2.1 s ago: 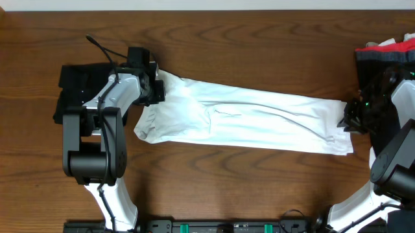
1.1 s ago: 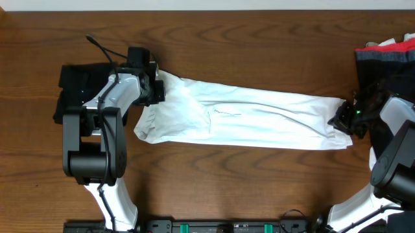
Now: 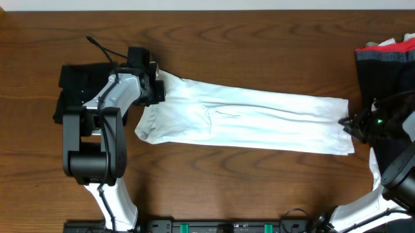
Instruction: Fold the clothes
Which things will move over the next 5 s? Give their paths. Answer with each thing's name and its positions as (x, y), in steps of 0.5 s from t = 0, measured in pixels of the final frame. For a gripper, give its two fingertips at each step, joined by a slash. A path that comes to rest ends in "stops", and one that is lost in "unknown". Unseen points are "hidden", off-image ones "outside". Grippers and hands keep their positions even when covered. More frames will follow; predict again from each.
white t-shirt: (235, 116) (235, 116) (236, 117) (237, 118) (235, 117) (233, 117) (233, 117) (233, 118) (246, 117) (251, 116) (247, 115)
robot's left gripper: (157, 97)/(157, 97) (157, 97)/(157, 97) (157, 97)/(157, 97) (157, 97)/(157, 97) (148, 99)/(165, 98) (135, 78)/(157, 77) (128, 81)/(153, 80) stops
robot's right gripper: (340, 122)/(344, 128) (333, 128)/(335, 130) (338, 131)/(338, 131) (352, 125)/(354, 128) (352, 121)/(358, 131) (346, 118)/(353, 124) (336, 118)/(347, 126) (333, 126)/(334, 127) (352, 116)/(352, 116) (354, 113)/(354, 113) (347, 111)/(347, 111)

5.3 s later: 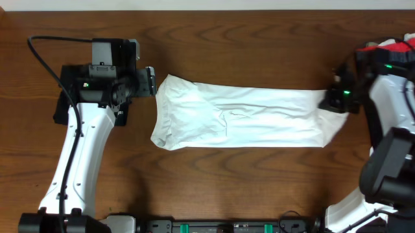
white t-shirt: (244, 115) (227, 115) (222, 115) (222, 115) (222, 115) (222, 115) (222, 115) (215, 113) stops
robot's left gripper: (130, 79)/(154, 78) (128, 78)/(153, 77) (128, 78)/(153, 77) (128, 77)/(153, 76) (128, 76)/(153, 75) (128, 77)/(153, 76) (129, 97)/(153, 96) (129, 104)/(154, 103) (129, 104)/(154, 103) (129, 100)/(154, 99) (139, 98)/(164, 99)
robot's right gripper: (317, 105)/(317, 105) (265, 96)/(265, 96) (244, 107)/(244, 107) (244, 107)/(253, 105) (263, 108)/(263, 108) (222, 141)/(222, 141) (265, 100)/(265, 100) (238, 97)/(238, 97) (245, 100)/(245, 100) (229, 87)/(229, 87) (228, 82)/(228, 82)

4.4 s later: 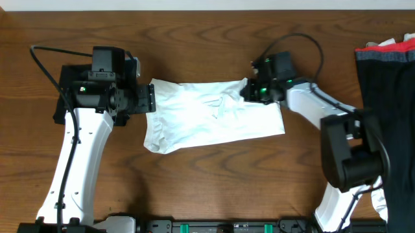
robot's left gripper: (129, 101)/(154, 99) (132, 99)/(158, 98) (194, 92)/(214, 104) (219, 95)/(236, 110) (217, 93)/(233, 109) (218, 91)/(235, 106) (221, 83)/(238, 99) (208, 83)/(222, 93) (194, 77)/(218, 91) (183, 81)/(209, 93) (200, 111)/(222, 119)
robot's right gripper: (238, 92)/(238, 92) (218, 76)/(218, 76) (256, 99)/(256, 99) (283, 111)/(290, 113) (278, 129)/(280, 129) (280, 130)/(280, 130) (280, 130)/(280, 130) (280, 130)/(280, 131) (281, 132)/(281, 132) (280, 132)/(282, 132) (283, 129)/(291, 132)

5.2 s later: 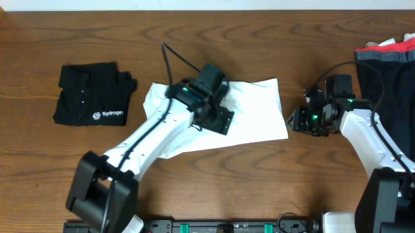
robot's left gripper: (209, 121)/(232, 128) (217, 134)/(240, 137) (218, 129)/(233, 130) (224, 136)/(224, 136) (221, 136)/(222, 136) (214, 138)/(229, 140) (218, 95)/(234, 100) (216, 98)/(224, 102) (216, 101)/(217, 101) (204, 87)/(224, 93) (219, 82)/(231, 86)
robot's right gripper: (287, 123)/(296, 126) (287, 124)/(296, 127) (287, 124)/(296, 127) (288, 122)/(298, 125) (290, 120)/(301, 122) (290, 120)/(301, 122) (278, 123)/(290, 125) (281, 127)/(283, 128) (285, 131)/(285, 131) (283, 130)/(291, 132) (283, 104)/(287, 105)

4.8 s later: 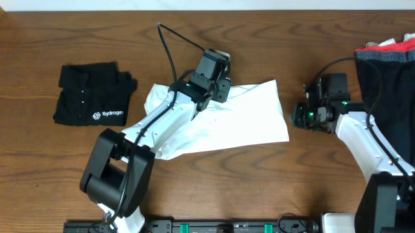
robot's left gripper: (212, 79)/(227, 84) (220, 90)/(231, 94) (224, 91)/(229, 93) (225, 91)/(228, 92) (212, 87)/(214, 87) (219, 90)/(226, 92) (228, 94)/(233, 96) (213, 93)/(221, 95) (227, 101)/(235, 104) (223, 94)/(231, 96) (225, 92)/(234, 94)
robot's right gripper: (289, 115)/(293, 116) (270, 104)/(274, 104) (269, 108)/(273, 109) stops

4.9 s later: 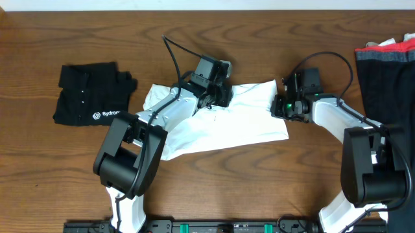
white t-shirt: (214, 118) (214, 118) (214, 118) (214, 118) (214, 118) (214, 118) (215, 118) (221, 121) stops
robot's left gripper: (225, 92)/(234, 94) (226, 93)/(228, 94) (204, 85)/(217, 87) (222, 93)/(234, 96) (228, 95)/(229, 95) (219, 94)/(219, 94) (204, 94)/(216, 96) (163, 85)/(185, 86) (134, 111)/(164, 106) (147, 129)/(174, 120) (157, 125)/(181, 120)
robot's right gripper: (272, 110)/(273, 110) (272, 110)/(273, 110) (272, 110)/(273, 110) (272, 110)/(273, 110) (272, 110)/(273, 111) (272, 112)/(274, 112) (267, 111)/(275, 113) (291, 111)/(307, 115) (295, 118)/(314, 124) stops

